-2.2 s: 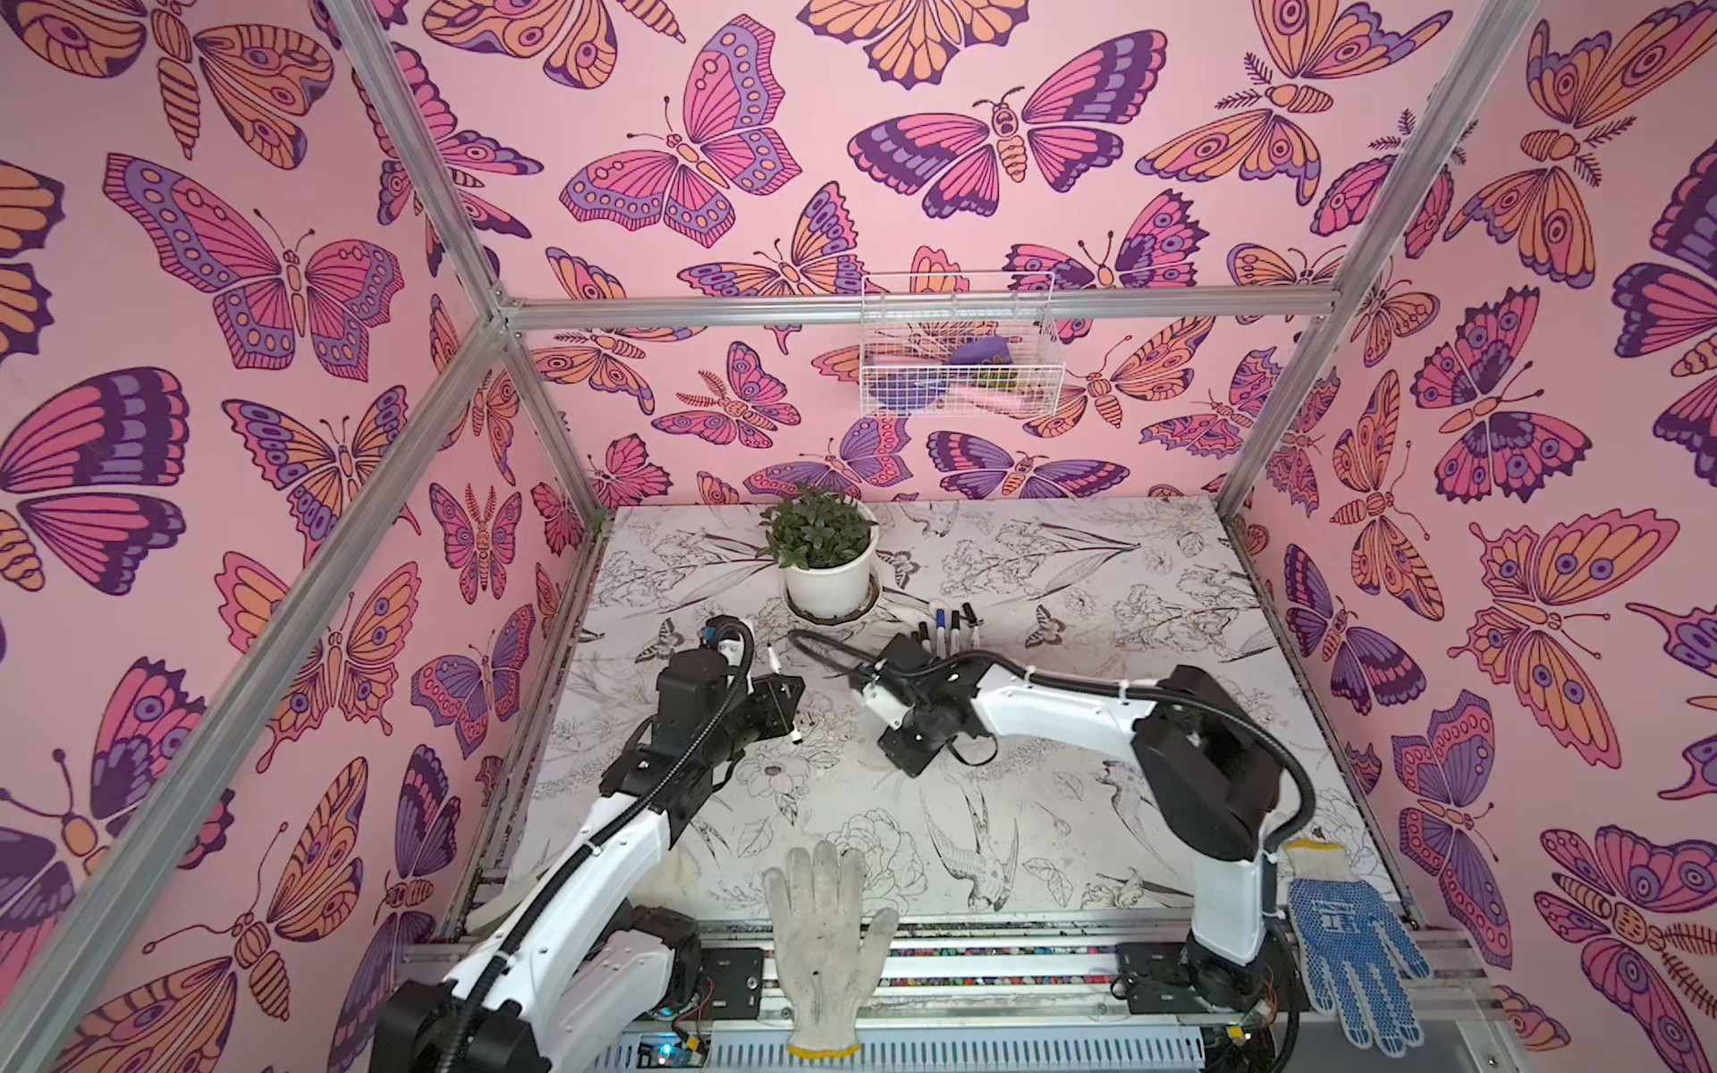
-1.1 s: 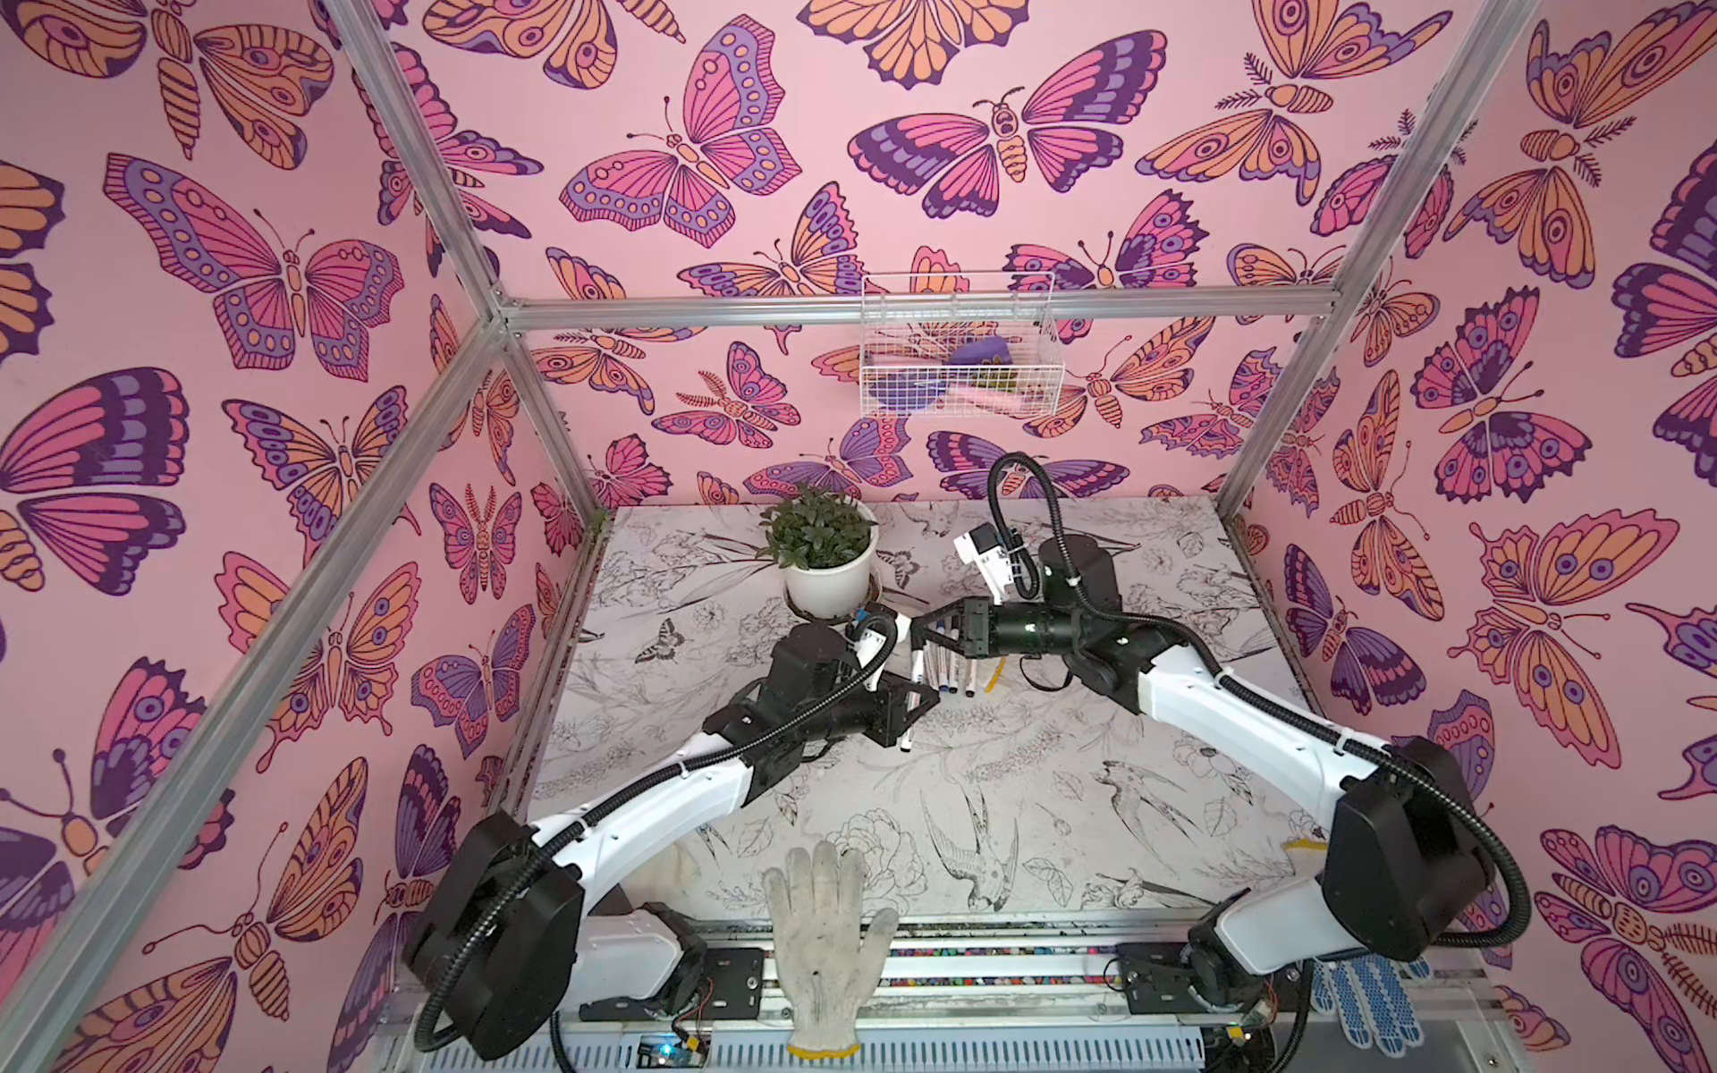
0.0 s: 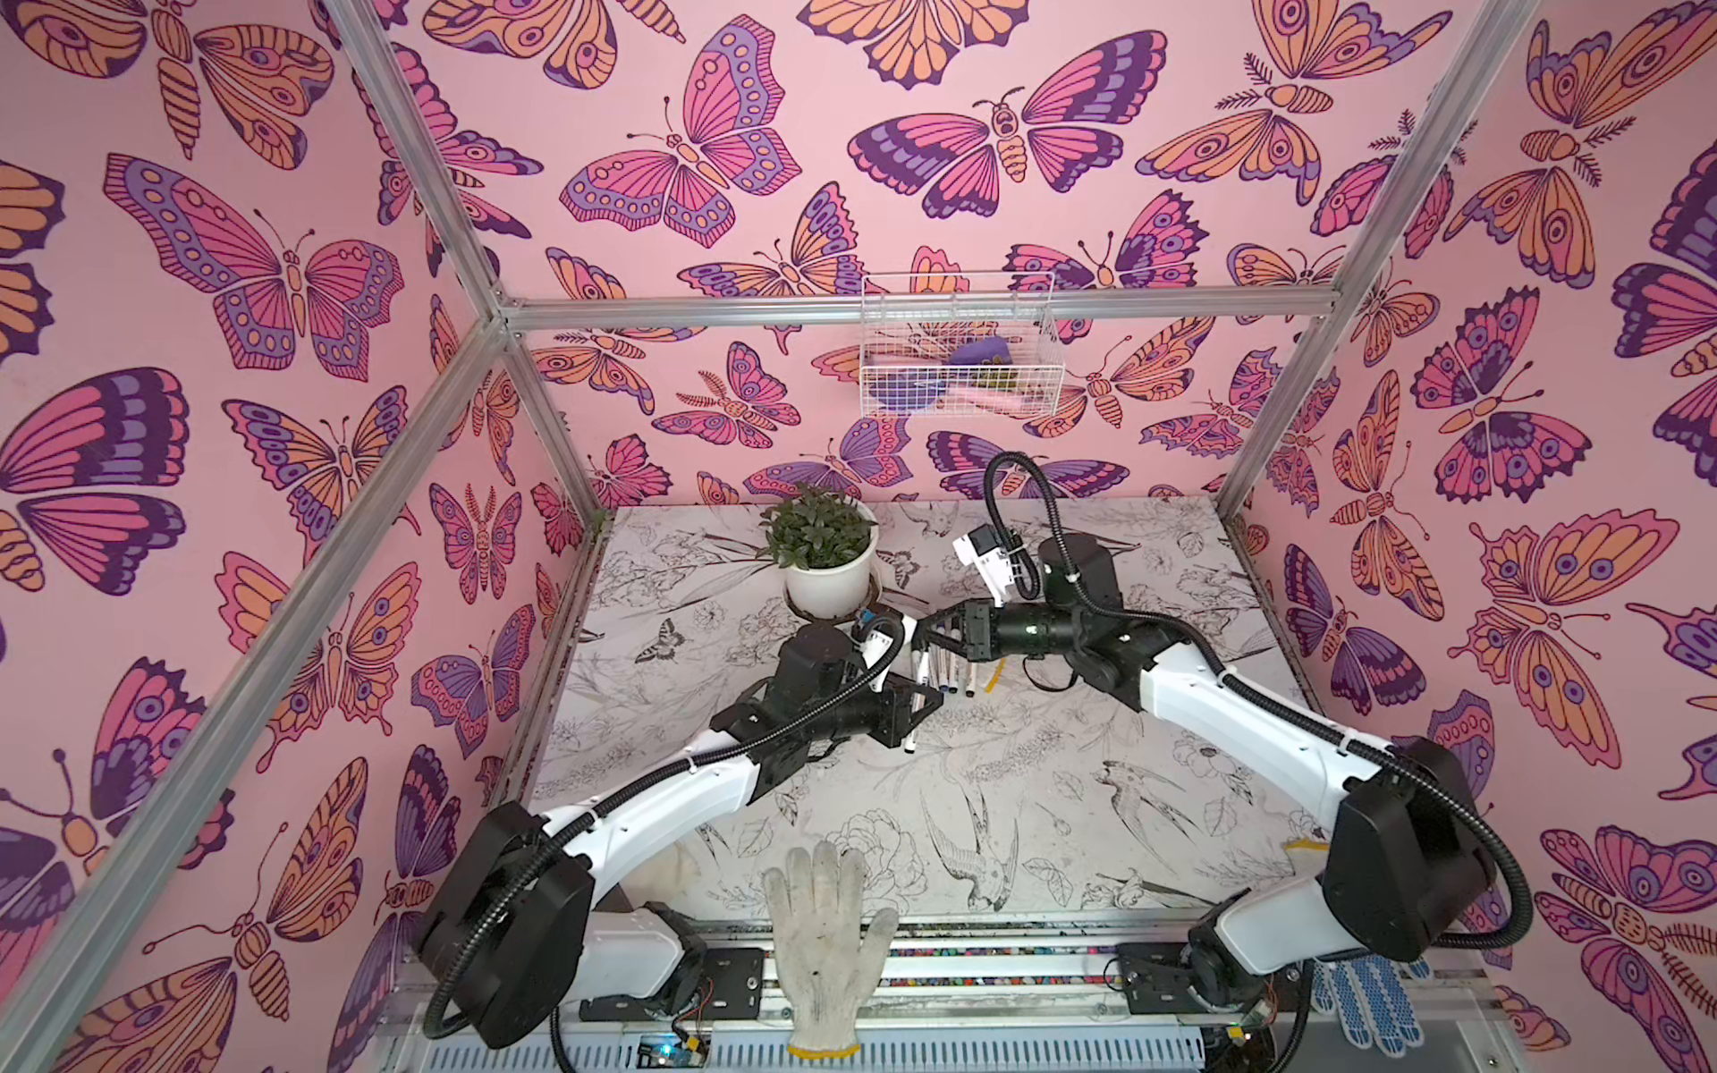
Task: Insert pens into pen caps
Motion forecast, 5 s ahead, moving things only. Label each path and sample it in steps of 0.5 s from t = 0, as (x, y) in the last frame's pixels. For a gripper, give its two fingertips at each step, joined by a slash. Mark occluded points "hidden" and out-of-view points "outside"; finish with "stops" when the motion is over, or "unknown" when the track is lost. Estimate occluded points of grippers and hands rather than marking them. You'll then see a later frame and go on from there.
white marker pen: (915, 697) (916, 696) (918, 695) (922, 690) (931, 678) (936, 663) (939, 669) (942, 674) (945, 680) stops
robot's left gripper: (935, 695)/(941, 698) (936, 694)/(942, 697) (937, 690)/(943, 693) (938, 687)/(944, 689) (952, 659)/(957, 661) (955, 646)/(961, 648) (955, 651)/(961, 654) (960, 662)/(966, 665) (960, 659)/(966, 661) (967, 669)/(973, 673) (972, 679)/(977, 683)
robot's right gripper: (915, 629)/(918, 629) (916, 626)/(919, 625) (917, 618)/(920, 617) (920, 631)/(923, 630) (927, 610)/(929, 609) (933, 603)/(935, 602) (935, 610)/(938, 609) (944, 622)/(948, 620) (943, 618)/(945, 617) (953, 630)/(956, 629) (957, 633)/(959, 632)

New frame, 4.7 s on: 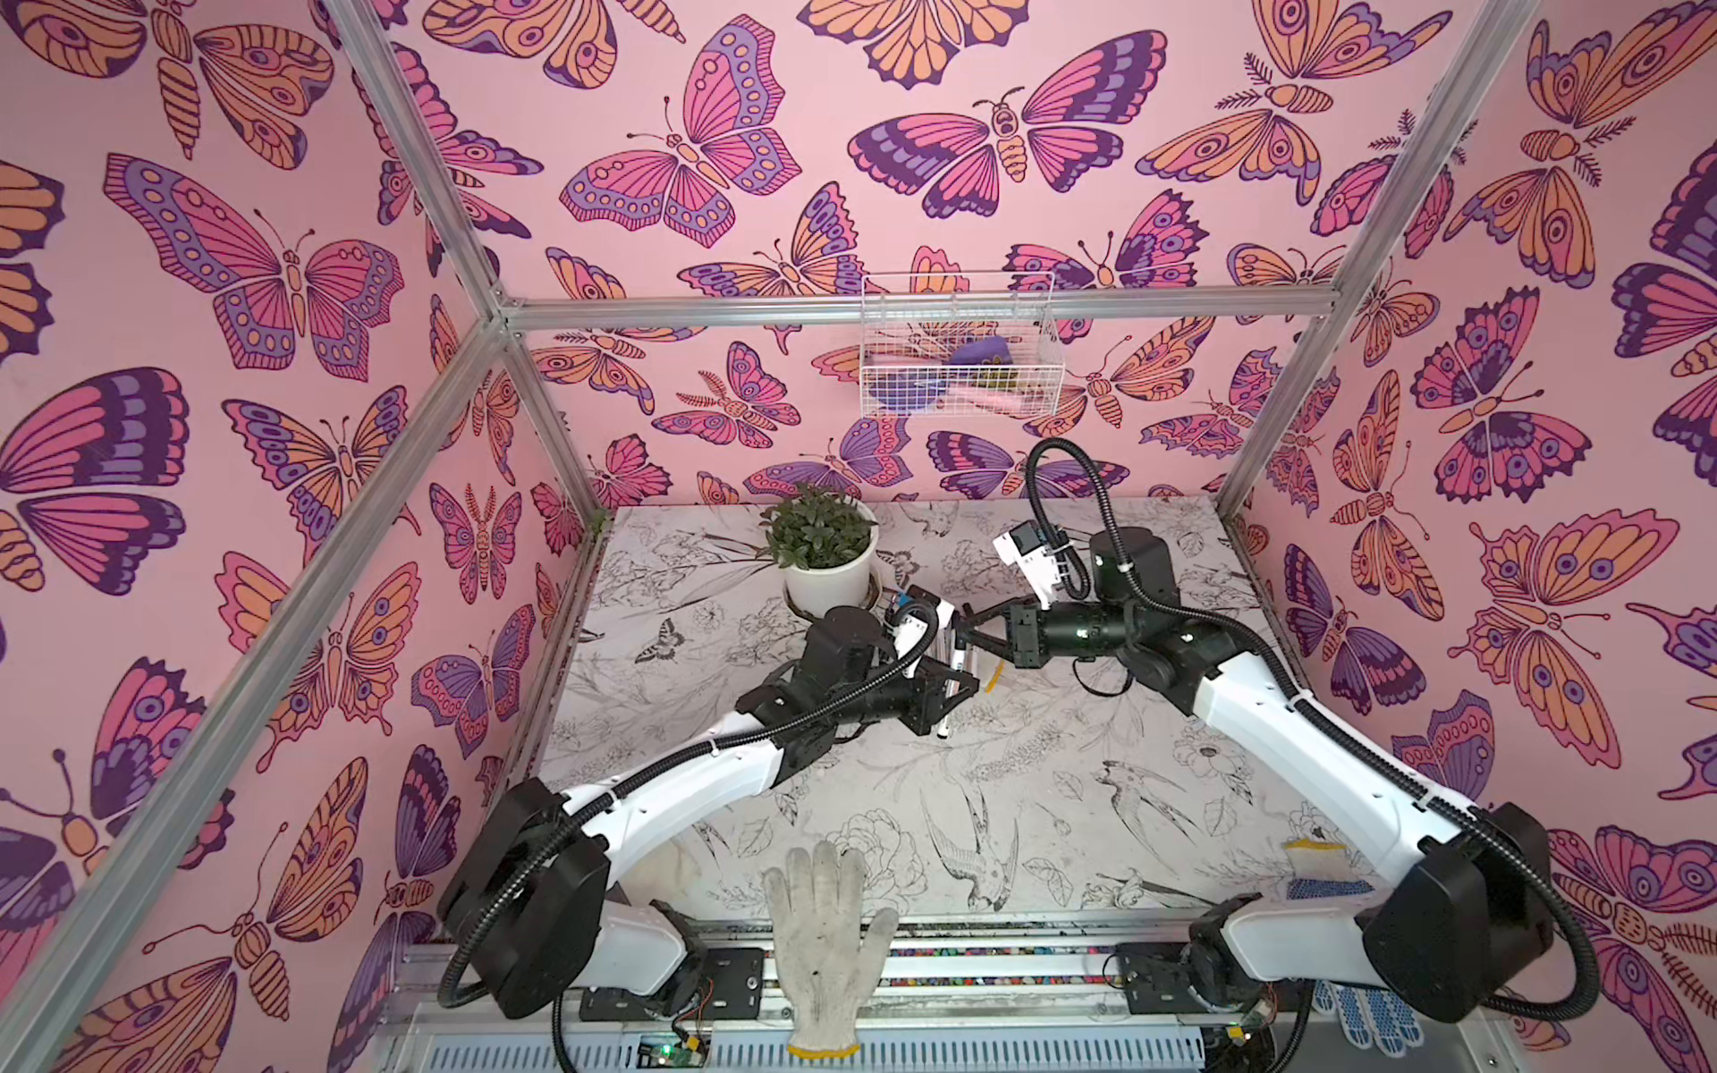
robot's right gripper: (956, 636)/(959, 634) (959, 625)/(961, 624) (966, 620)/(969, 620) (977, 608)/(980, 607) (974, 619)/(977, 619) (969, 614)/(972, 614) (966, 602)/(968, 602) (970, 611)/(973, 611) (973, 624)/(976, 624) (974, 620)/(978, 619) (987, 620)/(991, 620)

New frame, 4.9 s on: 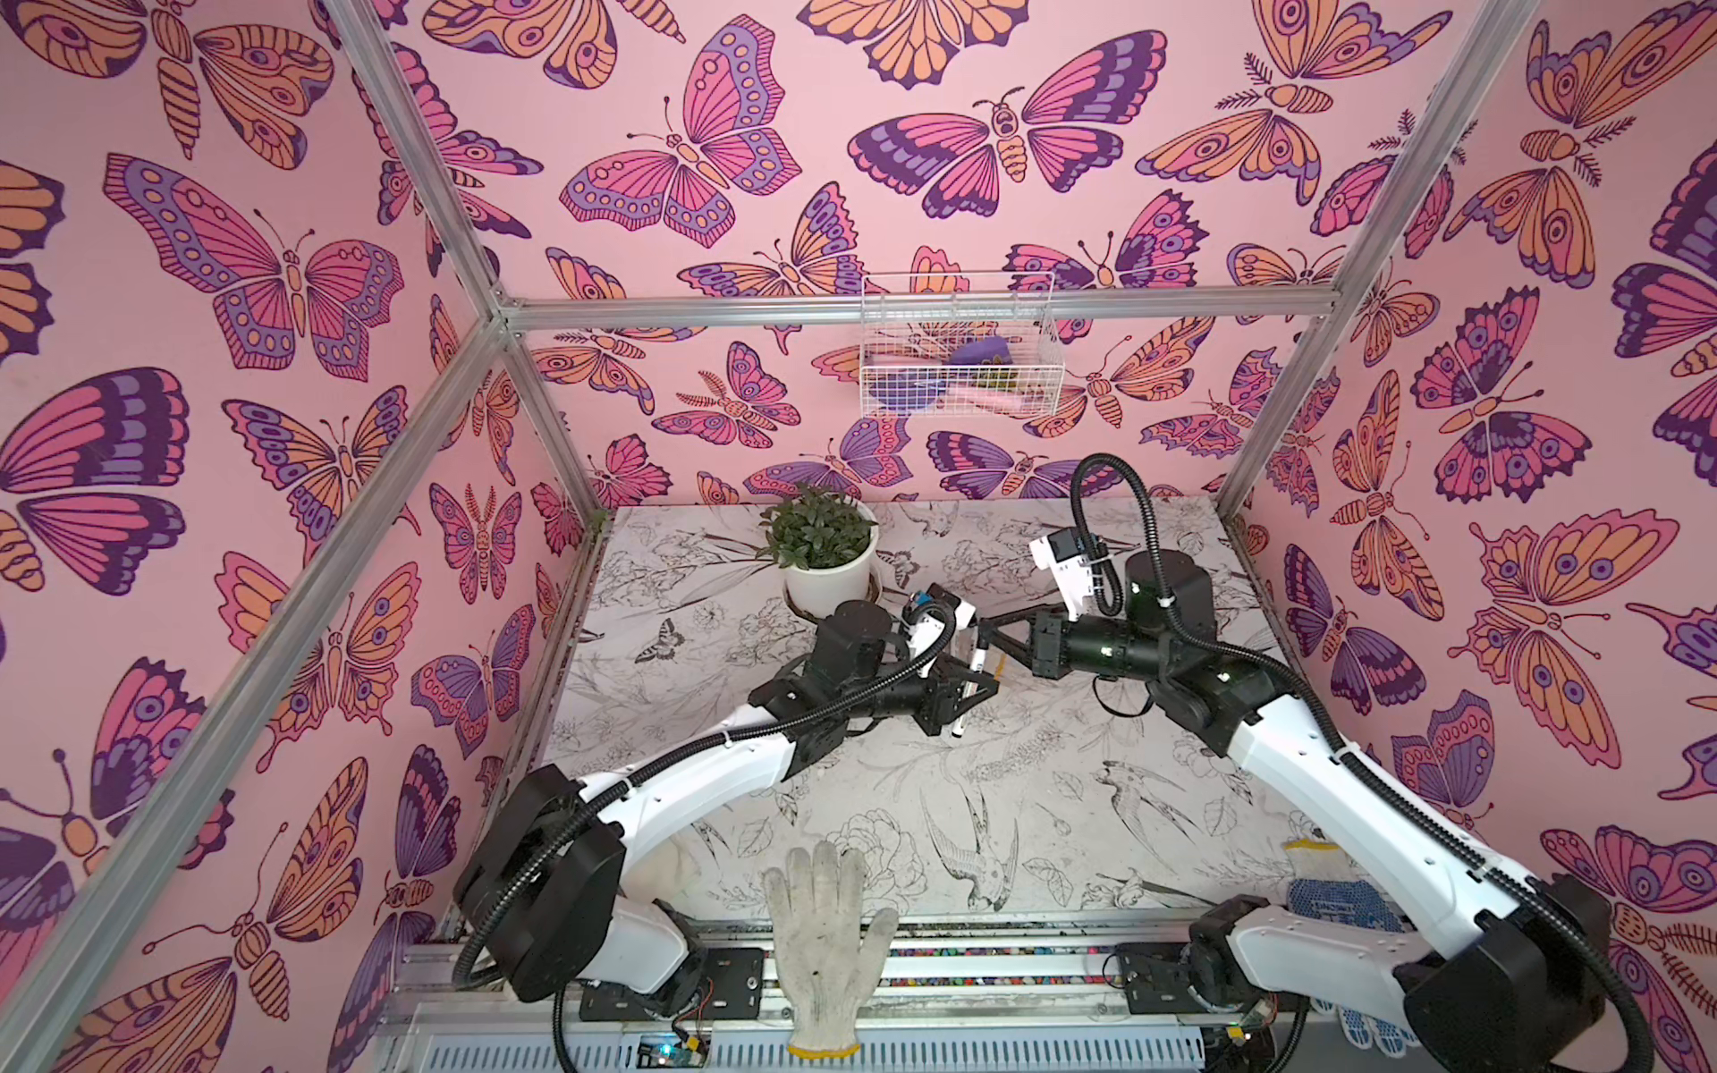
white marker pen: (969, 687) (955, 703) (958, 697) (963, 689) (969, 681) (969, 678) (959, 681) (958, 681) (960, 677) (951, 673) (922, 666)

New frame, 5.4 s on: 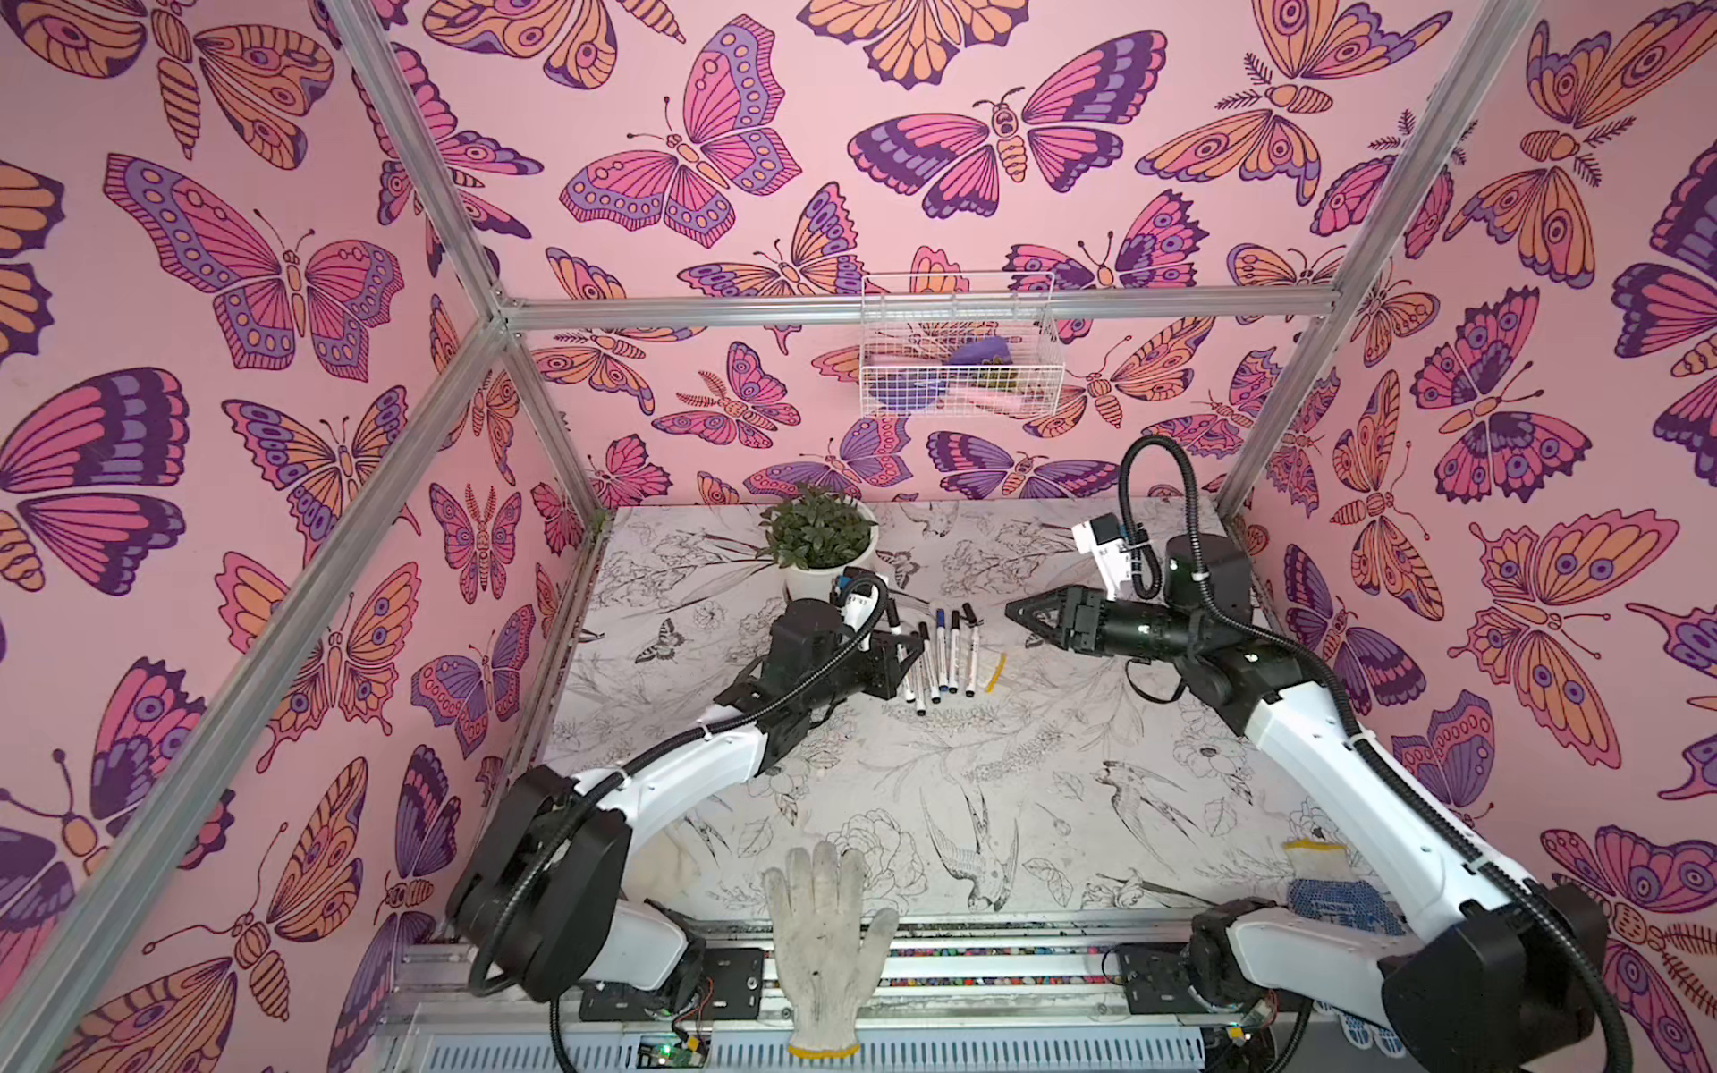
white marker with black cap: (971, 649) (971, 649) (971, 649) hidden hidden hidden hidden (958, 652) (954, 652) (944, 652) (936, 652)
robot's left gripper: (917, 644)/(923, 646) (895, 674)/(909, 676) (884, 643)/(919, 646) (979, 665)/(1011, 676) (970, 657)/(999, 666) (977, 671)/(994, 678) (989, 672)/(996, 675) (876, 627)/(883, 627) (853, 640)/(860, 639) (880, 649)/(887, 649) (926, 680)/(932, 681)
robot's right gripper: (1007, 609)/(1024, 615) (1005, 616)/(1030, 625) (967, 606)/(989, 608) (1030, 598)/(1049, 603) (1041, 607)/(1057, 613) (1046, 596)/(1060, 602) (1042, 590)/(1056, 596) (975, 581)/(997, 584) (962, 609)/(980, 606) (968, 612)/(974, 611) (950, 594)/(954, 595)

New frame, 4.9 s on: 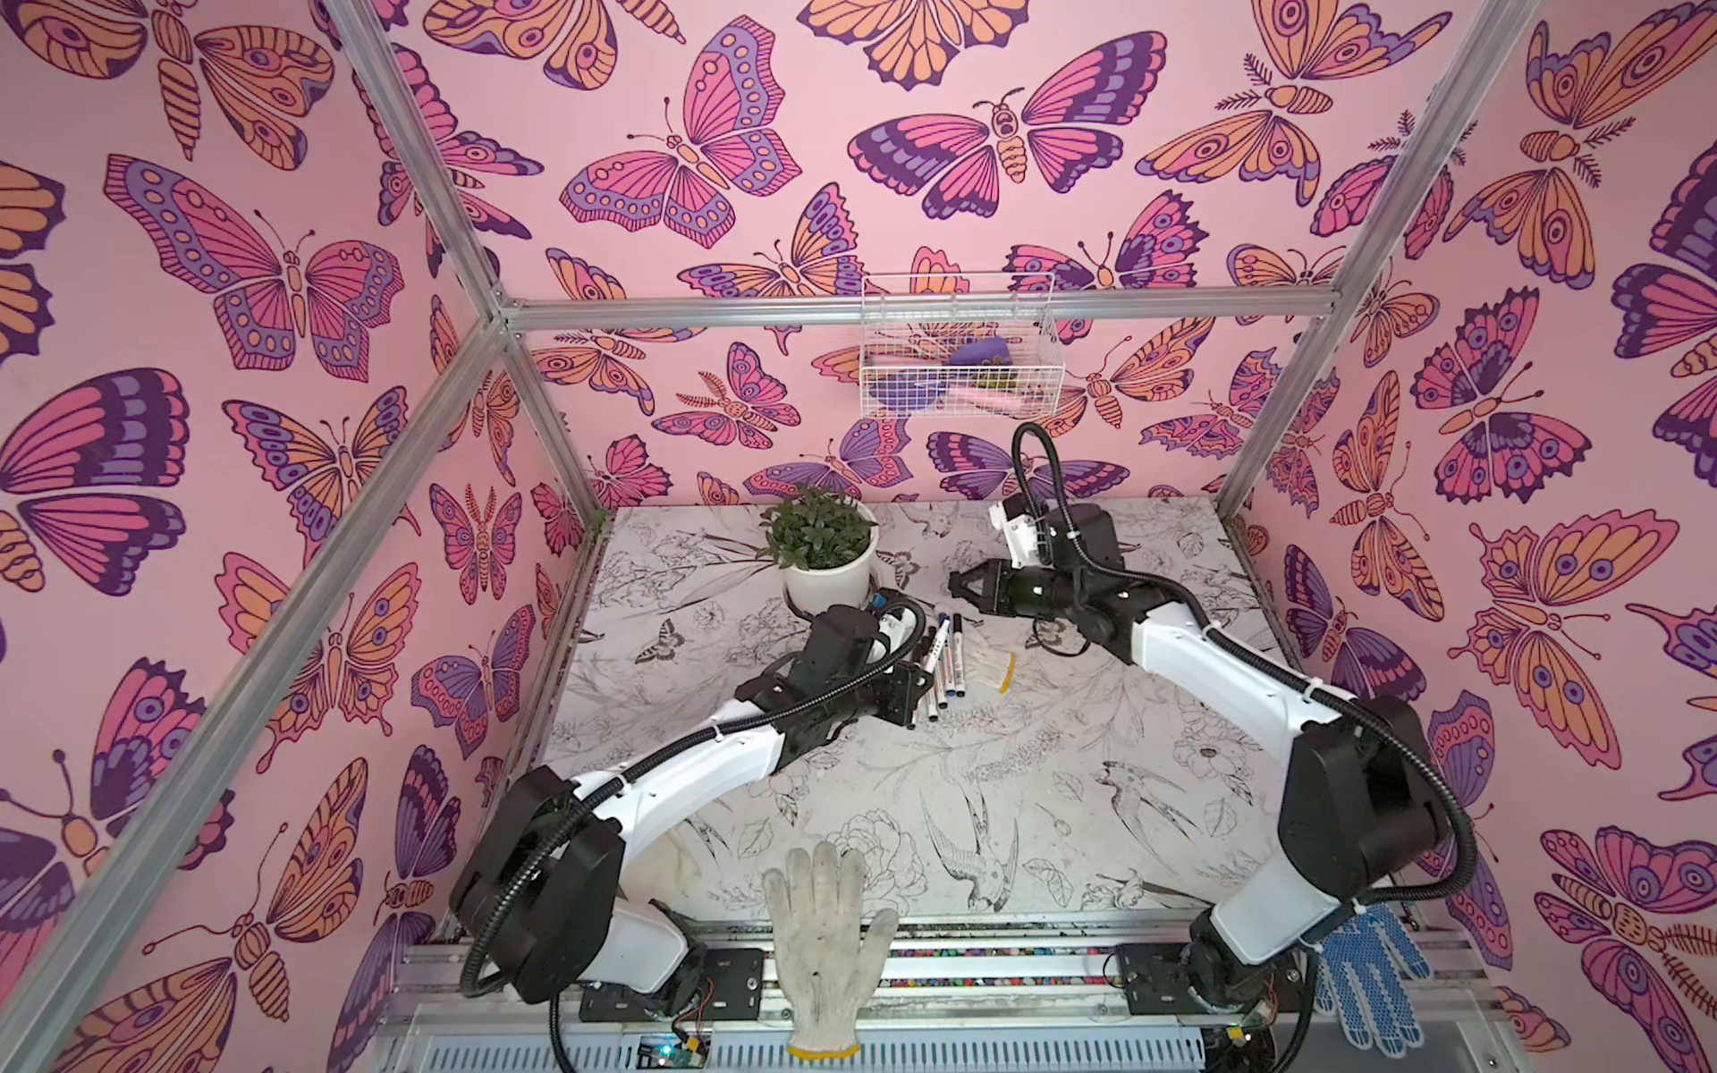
white marker with black cap: (936, 652) (936, 650) (936, 650) (936, 652) (949, 645) (959, 640) (960, 637) (965, 638) (972, 642) (979, 646) (985, 649)
robot's left gripper: (924, 677)/(930, 680) (925, 677)/(931, 679) (927, 676)/(934, 678) (927, 676)/(934, 678) (946, 660)/(952, 661) (957, 647)/(964, 647) (963, 643)/(970, 643) (965, 649)/(971, 650) (968, 662)/(974, 663) (978, 660)/(983, 660) (983, 661)/(989, 662)
robot's right gripper: (951, 582)/(955, 583) (946, 592)/(949, 594) (944, 593)/(947, 595) (944, 600)/(948, 602) (955, 595)/(959, 597) (957, 582)/(961, 583) (954, 579)/(958, 579) (962, 583)/(965, 583) (975, 597)/(978, 598) stops

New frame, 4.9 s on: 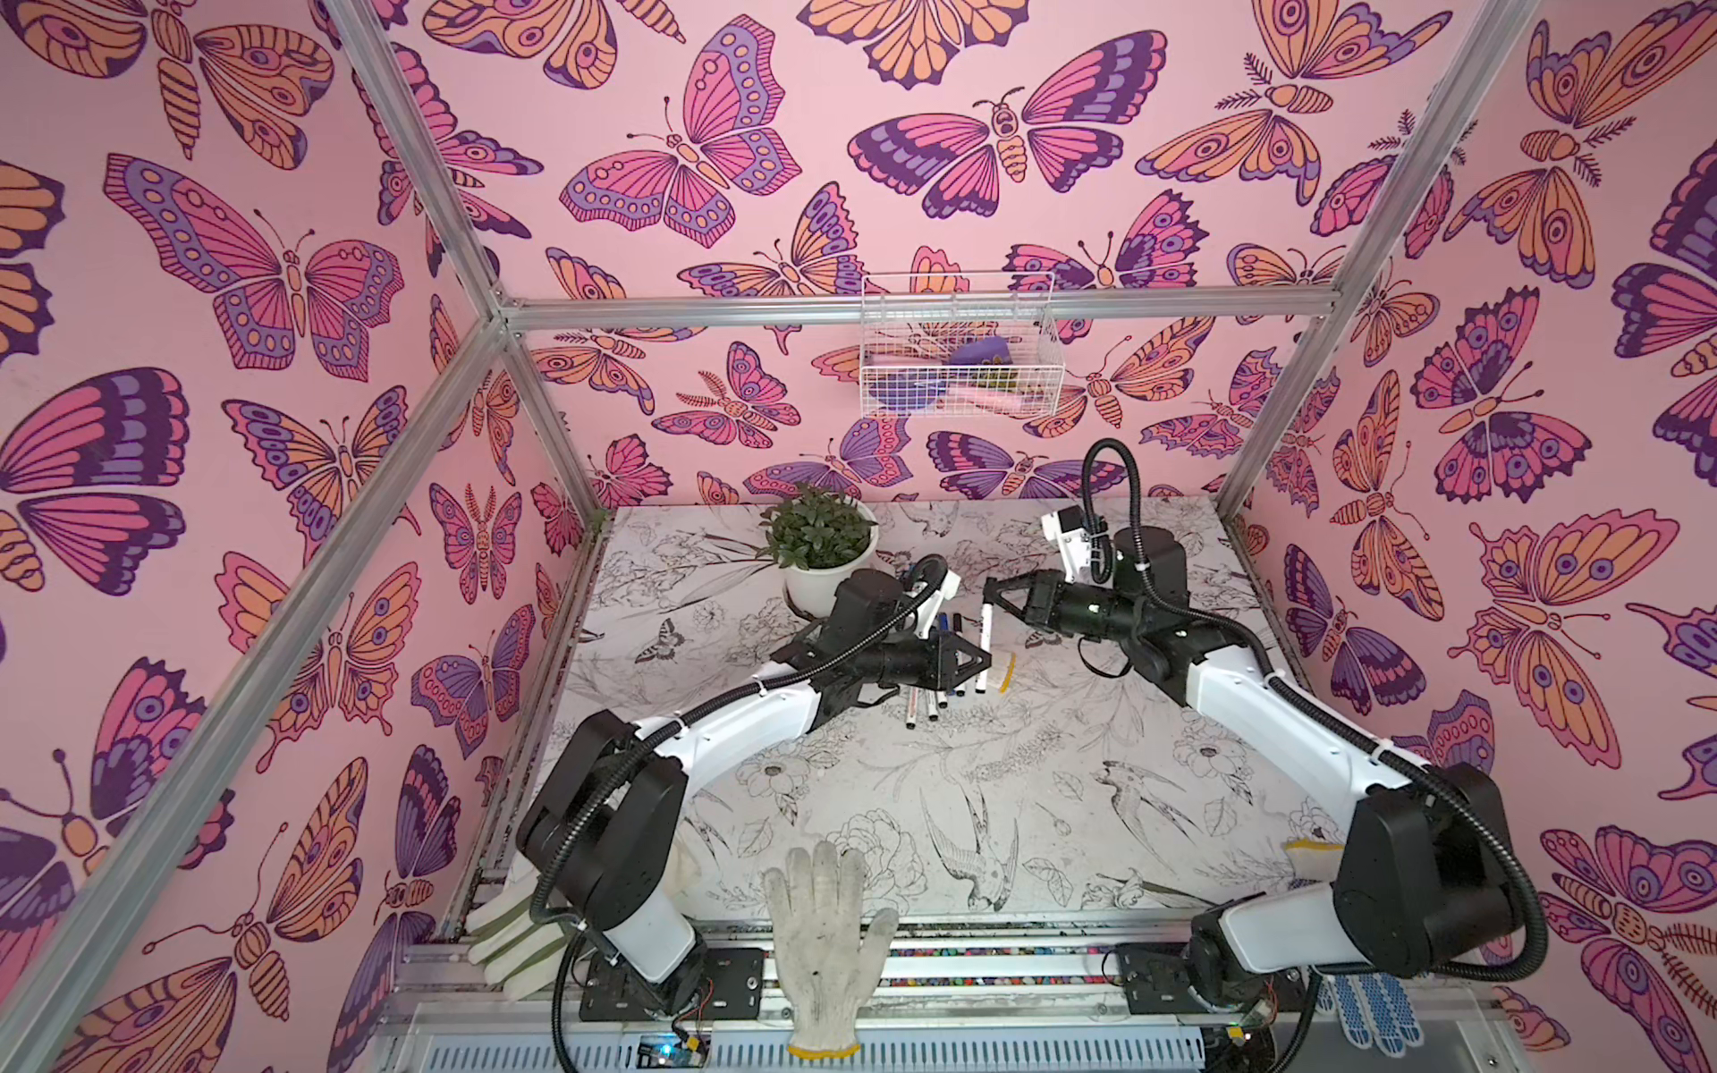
white marker with black cap: (985, 646) (987, 655) (998, 665) (1000, 686) (1005, 698) (1006, 700) (1002, 688) (988, 667) (971, 677) (960, 666) (957, 653)
robot's left gripper: (983, 659)/(989, 660) (986, 667)/(990, 668) (996, 678)/(1001, 679) (997, 707)/(1004, 708) (990, 712)/(1004, 717) (995, 716)/(1001, 718) (997, 689)/(1004, 691) (992, 674)/(998, 676) (976, 678)/(982, 681) (964, 684)/(970, 686) (961, 594)/(968, 595)
robot's right gripper: (984, 591)/(987, 592) (993, 602)/(997, 603) (1003, 614)/(1007, 616) (1003, 648)/(1007, 650) (1007, 662)/(1012, 664) (1010, 667)/(1014, 670) (1007, 635)/(1012, 636) (997, 619)/(1000, 620) (986, 633)/(989, 633) (973, 644)/(977, 643) (987, 748)/(987, 748)

